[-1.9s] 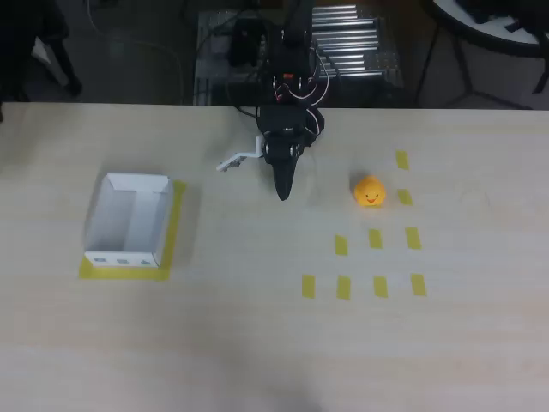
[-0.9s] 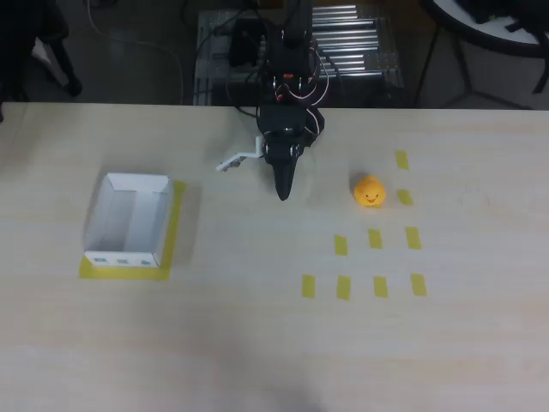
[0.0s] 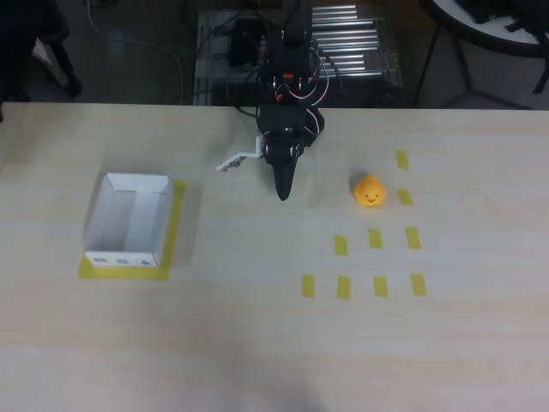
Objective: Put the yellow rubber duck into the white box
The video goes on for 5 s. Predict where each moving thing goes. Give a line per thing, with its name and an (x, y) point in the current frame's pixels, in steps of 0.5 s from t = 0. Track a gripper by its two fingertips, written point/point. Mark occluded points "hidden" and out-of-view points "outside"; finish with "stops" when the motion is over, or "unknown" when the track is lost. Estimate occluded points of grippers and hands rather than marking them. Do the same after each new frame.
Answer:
gripper: (285, 201)/(285, 201) (285, 201)/(285, 201) (285, 200)/(285, 200) (285, 191)/(285, 191) (293, 176)/(293, 176) (306, 168)/(306, 168) (314, 167)/(316, 169) (323, 167)/(357, 181) (329, 166)/(380, 180) (339, 175)/(390, 190) (350, 182)/(401, 198)

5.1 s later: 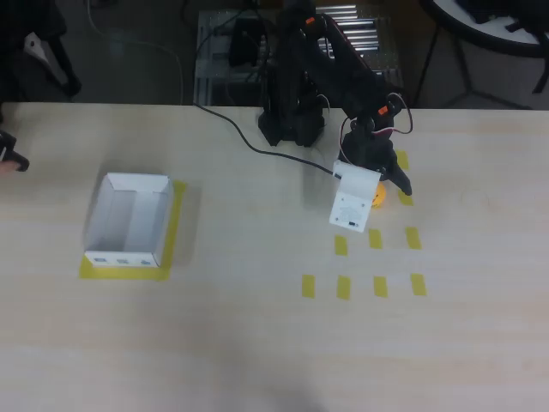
yellow rubber duck: (370, 191) (370, 191) (371, 193) (366, 194) hidden (312, 190) (186, 162) (128, 175) (119, 199) (118, 210) (112, 224)
gripper: (352, 184)/(403, 199) (355, 187)/(406, 202) (352, 187)/(400, 202) (352, 190)/(378, 199) (354, 191)/(364, 194) (342, 199)/(346, 202) (179, 178)/(177, 179) (125, 181)/(121, 183) (122, 207)/(118, 209) (121, 214)/(118, 216) (112, 216)/(99, 227)

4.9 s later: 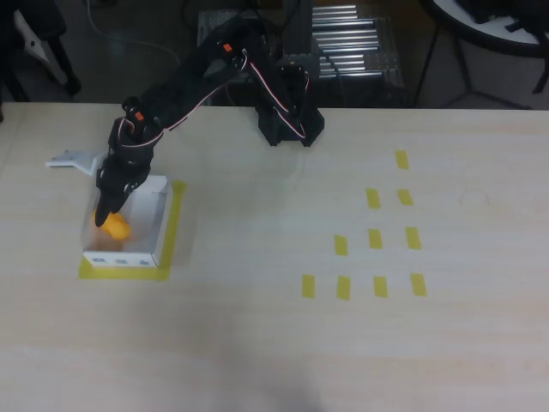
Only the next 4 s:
gripper: (112, 216)/(100, 226) (121, 217)/(112, 225) (153, 178)/(152, 178) (224, 135)/(224, 135) (270, 179)/(270, 179) (285, 198)/(285, 198) (289, 203)/(289, 203) stops

